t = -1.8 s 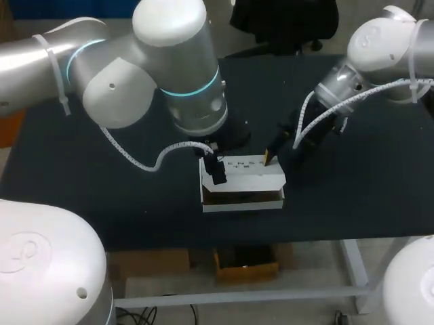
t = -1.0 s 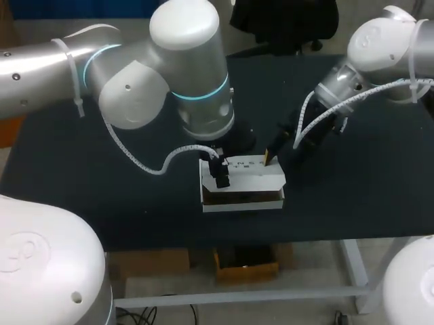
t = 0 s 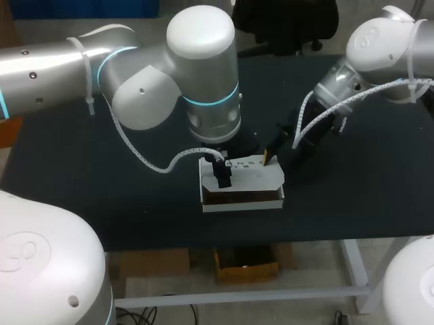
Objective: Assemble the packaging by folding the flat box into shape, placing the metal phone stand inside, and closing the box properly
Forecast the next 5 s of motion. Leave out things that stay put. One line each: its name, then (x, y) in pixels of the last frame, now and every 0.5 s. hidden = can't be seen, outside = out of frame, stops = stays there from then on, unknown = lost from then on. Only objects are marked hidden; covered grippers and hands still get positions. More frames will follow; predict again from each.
robot's left gripper: (224, 171) (225, 171) (225, 173) (227, 177) (227, 182) (227, 186) stops
robot's right gripper: (276, 168) (276, 168) (276, 167) (276, 167) (279, 169) (284, 170) (288, 175) (284, 180) (281, 184) stops

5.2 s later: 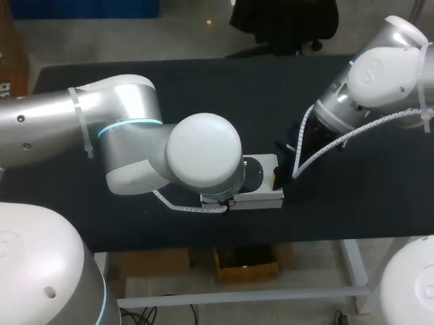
robot's left gripper: (227, 184) (217, 181) (215, 182) (212, 187) (212, 189) (215, 186) (214, 188) (217, 187) (220, 194) (222, 206) (226, 207)
robot's right gripper: (278, 185) (278, 186) (278, 186) (278, 188) (278, 190) (279, 188) (281, 192) (289, 182) (317, 164) (338, 145) (341, 146)

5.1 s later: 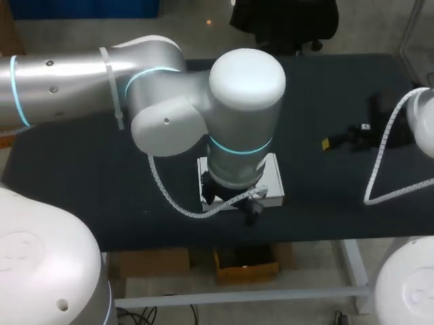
white cardboard box: (241, 181) (241, 181) (241, 181) (240, 181) (239, 178) (238, 176) (234, 165) (231, 152) (228, 140) (225, 126) (222, 113)
robot's left gripper: (228, 208) (238, 223) (248, 223) (249, 220) (245, 211) (240, 202) (235, 189) (231, 174) (227, 161) (224, 146) (220, 129)
robot's right gripper: (343, 146) (360, 136) (376, 122) (373, 116) (375, 114) (375, 115) (375, 115) (375, 112) (368, 102) stops

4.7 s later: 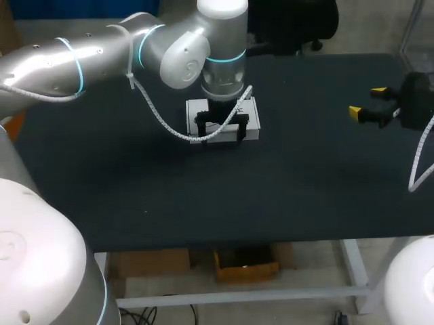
white cardboard box: (223, 120) (221, 108) (219, 95) (218, 89) stops
robot's left gripper: (222, 139) (219, 123) (218, 110) (219, 101) (222, 106) (209, 124) (188, 140) (183, 138) (178, 139) (168, 129) (157, 127)

